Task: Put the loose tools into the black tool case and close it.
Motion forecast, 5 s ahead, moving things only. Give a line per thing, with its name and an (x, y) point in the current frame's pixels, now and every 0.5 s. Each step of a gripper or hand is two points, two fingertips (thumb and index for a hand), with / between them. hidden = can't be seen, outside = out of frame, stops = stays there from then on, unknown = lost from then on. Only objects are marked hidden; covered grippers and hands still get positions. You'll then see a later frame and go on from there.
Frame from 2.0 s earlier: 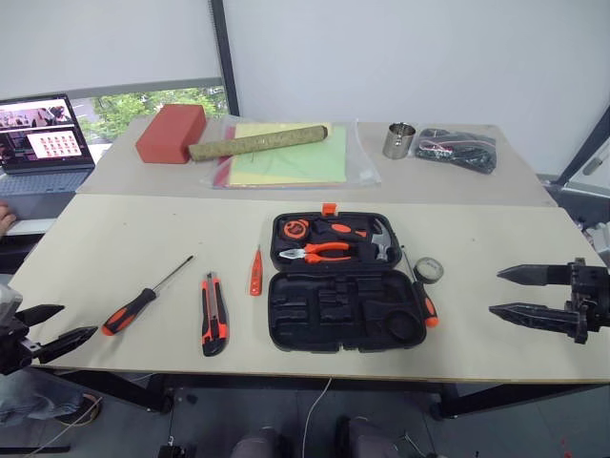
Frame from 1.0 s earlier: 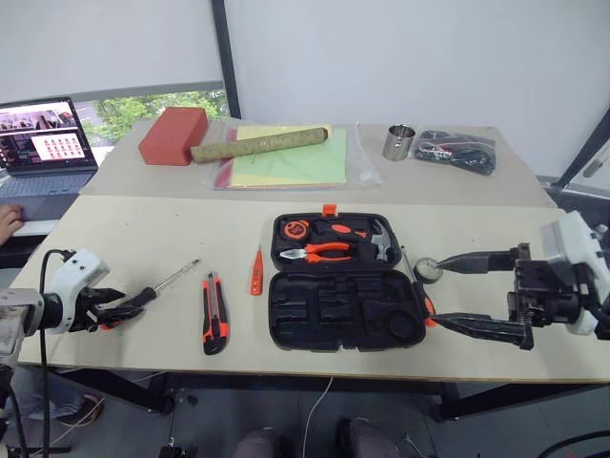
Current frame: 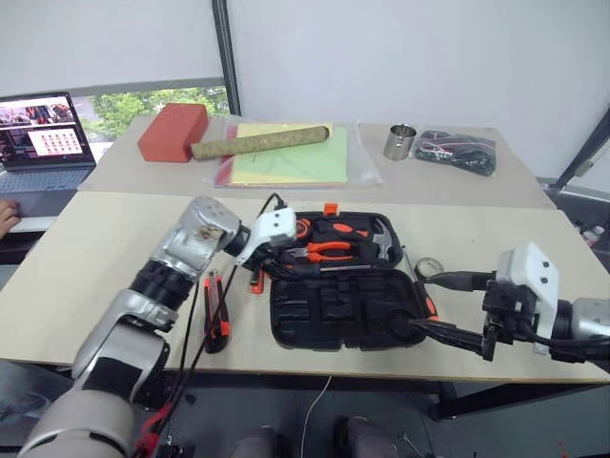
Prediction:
black and orange Phillips screwdriver: (313, 270) (328, 281) (333, 281) (336, 281) (337, 282) (337, 282) (332, 281) (330, 281) stops
black and orange flathead screwdriver: (422, 291) (426, 291) (430, 293) (432, 295) (433, 295) (433, 295) (430, 295) (429, 294) (427, 294) (440, 275) (395, 264)
orange voltage tester pen: (258, 271) (262, 270) (268, 269) (271, 269) (271, 269) (271, 269) (267, 269) (265, 269) stops
orange and black utility knife: (216, 313) (220, 311) (225, 309) (228, 308) (228, 308) (228, 309) (224, 310) stops
roll of black tape: (430, 270) (434, 272) (438, 274) (441, 276) (442, 277) (442, 277) (439, 275) (437, 274) (435, 273) stops
left gripper: (297, 269)/(298, 278) (312, 276)/(310, 286) (326, 268)/(324, 282) (333, 272)/(331, 276) (336, 275)/(333, 279) (335, 271)/(334, 278) (324, 248)/(328, 269) (320, 249)/(318, 284) (316, 251)/(311, 296) (313, 249)/(308, 293) (300, 255)/(291, 297)
right gripper: (424, 280)/(408, 322) (425, 279)/(408, 318) (426, 279)/(407, 318) (433, 279)/(411, 316) (453, 282)/(422, 313) (461, 282)/(429, 312) (478, 295)/(444, 318) (461, 303)/(435, 318) (445, 307)/(430, 314) (458, 291)/(439, 293) (412, 264)/(405, 284)
human hand: (20, 219)/(17, 204) (27, 215)/(26, 200) (36, 210)/(32, 195) (42, 209)/(36, 194) (44, 209)/(41, 195) (42, 209)/(40, 195) (35, 212)/(32, 197) (34, 215)/(31, 201) (32, 218)/(30, 203) stops

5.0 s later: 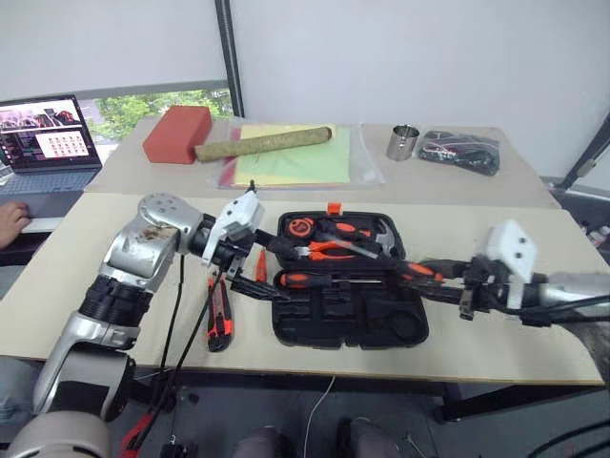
black and orange flathead screwdriver: (395, 264) (372, 286) (367, 292) (366, 294) (364, 294) (362, 295) (369, 296) stops
orange voltage tester pen: (261, 270) (264, 270) (262, 270) (260, 270) (259, 271) (257, 272) (266, 269) (262, 270) (255, 265) (245, 245) (290, 277)
left gripper: (300, 255)/(291, 297) (276, 265)/(272, 308) (275, 267)/(271, 309) (276, 261)/(273, 303) (277, 260)/(274, 301) (212, 276)/(227, 307) (195, 272)/(220, 293) (257, 260)/(272, 271) (259, 261)/(261, 267) (249, 240)/(253, 246) (293, 272)/(292, 280)
right gripper: (412, 264)/(405, 284) (393, 277)/(392, 295) (376, 266)/(373, 286) (365, 275)/(361, 286) (359, 278)/(357, 286) (350, 256)/(340, 283) (344, 250)/(336, 295) (344, 245)/(335, 294) (347, 250)/(331, 299) (370, 274)/(356, 321) (377, 282)/(358, 326)
human hand: (30, 220)/(28, 205) (32, 216)/(29, 203) (30, 217)/(26, 203) (26, 218)/(23, 204) (22, 218)/(17, 203) outside (23, 182)/(30, 175) outside outside outside outside

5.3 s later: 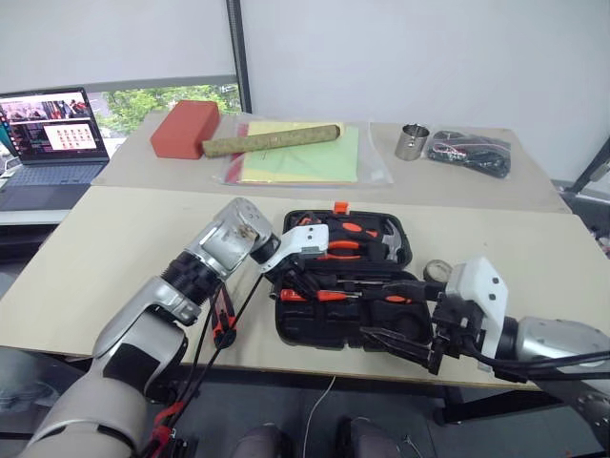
orange and black utility knife: (222, 308) (226, 307) (227, 307) (228, 306) (226, 307) (225, 308) (224, 308) (221, 310) (221, 310) (218, 310) (205, 291)
left gripper: (319, 291)/(315, 301) (323, 293)/(319, 310) (320, 272)/(320, 292) (325, 274)/(326, 285) (327, 289)/(327, 294) (317, 289)/(316, 294) (301, 283)/(300, 288) (267, 280)/(272, 285) (231, 289)/(241, 292) (216, 288)/(231, 290) (210, 269)/(222, 273)
right gripper: (381, 287)/(359, 329) (383, 284)/(359, 324) (384, 285)/(360, 325) (386, 283)/(362, 321) (386, 281)/(362, 318) (383, 279)/(359, 317) (380, 278)/(356, 315) (359, 274)/(342, 314) (339, 273)/(327, 317) (340, 268)/(326, 311) (356, 275)/(343, 322)

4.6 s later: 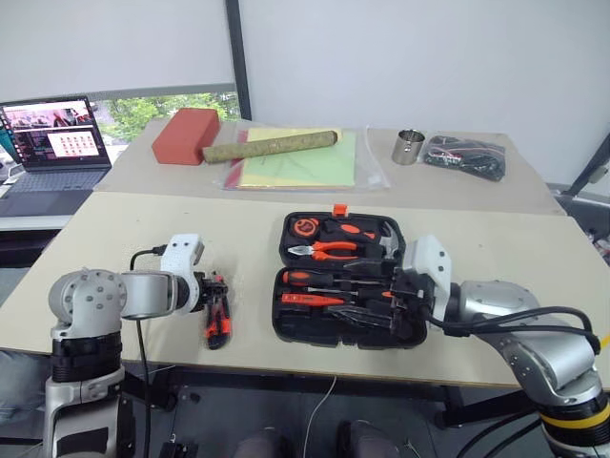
black and orange flathead screwdriver: (366, 295) (363, 294) (366, 293) (373, 293) (376, 293) stops
orange and black utility knife: (217, 310) (208, 287) (298, 301) (314, 318) (327, 321) (335, 315) (337, 321) (332, 323) (334, 323) (338, 323) (340, 323)
roll of black tape: hidden (431, 271) (435, 272) (441, 274) stops
left gripper: (213, 288)/(228, 289) (216, 266)/(226, 272) (316, 290)/(312, 308) (337, 308)/(333, 326) (350, 312)/(346, 329) (360, 305)/(356, 323) (357, 301)/(353, 321) (332, 283)/(327, 304) (303, 308)/(299, 317) (306, 313)/(302, 321) (330, 320)/(326, 327)
right gripper: (342, 266)/(327, 308) (361, 278)/(347, 327) (374, 288)/(356, 336) (386, 291)/(361, 333) (389, 290)/(363, 331) (389, 293)/(363, 335) (389, 295)/(365, 336) (390, 294)/(366, 337) (391, 294)/(367, 337) (392, 295)/(367, 337) (394, 298)/(368, 341)

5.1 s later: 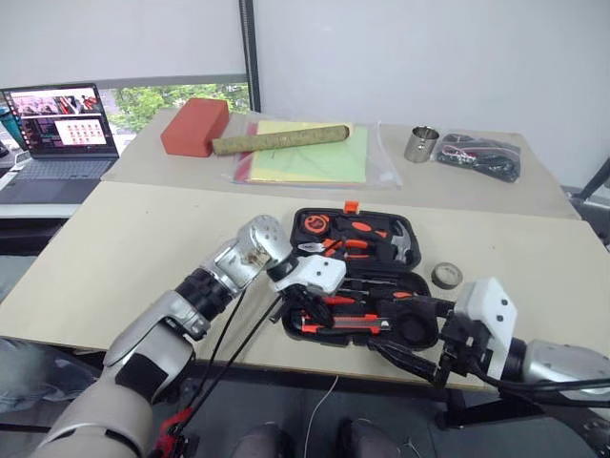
roll of black tape: (446, 276) (449, 279) (452, 279) (451, 279) (446, 276) (448, 270) (450, 264) (422, 295) (412, 325) (412, 327) (411, 330)
left gripper: (334, 321)/(330, 327) (340, 322)/(336, 329) (343, 314)/(339, 319) (340, 298)/(335, 310) (322, 240)/(316, 280) (319, 244)/(313, 285) (316, 248)/(309, 290) (313, 256)/(305, 297) (313, 255)/(307, 296) (299, 260)/(297, 289) (274, 280)/(273, 284)
right gripper: (395, 299)/(368, 342) (397, 303)/(371, 343) (397, 298)/(372, 338) (415, 297)/(388, 335) (477, 278)/(450, 307) (461, 272)/(442, 291) (445, 266)/(434, 276) (416, 299)/(409, 317) (411, 314)/(402, 346) (419, 295)/(412, 315) (435, 289)/(433, 293)

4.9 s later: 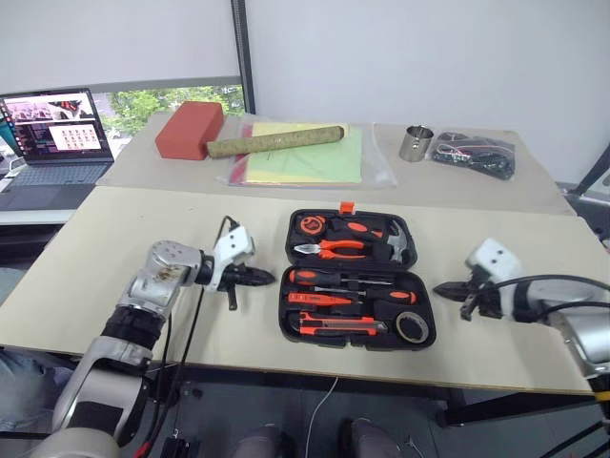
black and orange Phillips screwdriver: (335, 279) (331, 289) (327, 300) (309, 295) (307, 294) (310, 294) (313, 288) (320, 272) hidden hidden hidden
black and orange flathead screwdriver: (375, 295) (371, 306) (367, 317) (348, 311) (346, 311) (349, 312) (351, 301) (355, 285) hidden hidden hidden
orange voltage tester pen: (321, 300) (316, 311) (311, 323) (293, 319) (290, 318) (293, 319) (296, 308) (306, 293) hidden hidden hidden
orange and black utility knife: (336, 325) (331, 339) (326, 352) (307, 347) (305, 347) (307, 347) (314, 331) (321, 317) hidden hidden hidden
roll of black tape: (412, 327) (409, 342) (406, 356) (387, 348) (384, 349) (387, 349) (395, 329) (395, 318) hidden hidden hidden
black plastic tool case: (355, 281) (350, 292) (346, 303) (326, 298) (324, 298) (327, 299) (332, 280) (342, 259) (350, 284) (355, 301) (356, 299)
left gripper: (275, 278)/(274, 281) (269, 290)/(268, 294) (263, 302)/(262, 306) (265, 246)/(269, 250) (268, 238)/(276, 242) (266, 240)/(272, 243) (266, 231)/(269, 235) (270, 217)/(272, 221) (233, 223)/(246, 237) (276, 224)/(283, 239) (298, 281)/(294, 289)
right gripper: (435, 287)/(433, 291) (436, 296)/(434, 300) (437, 305)/(435, 309) (416, 250)/(410, 253) (403, 242)/(383, 247) (386, 243)/(378, 248) (393, 232)/(389, 238) (417, 219)/(413, 223) (419, 316)/(417, 343) (401, 367)/(400, 371) (406, 313)/(403, 317)

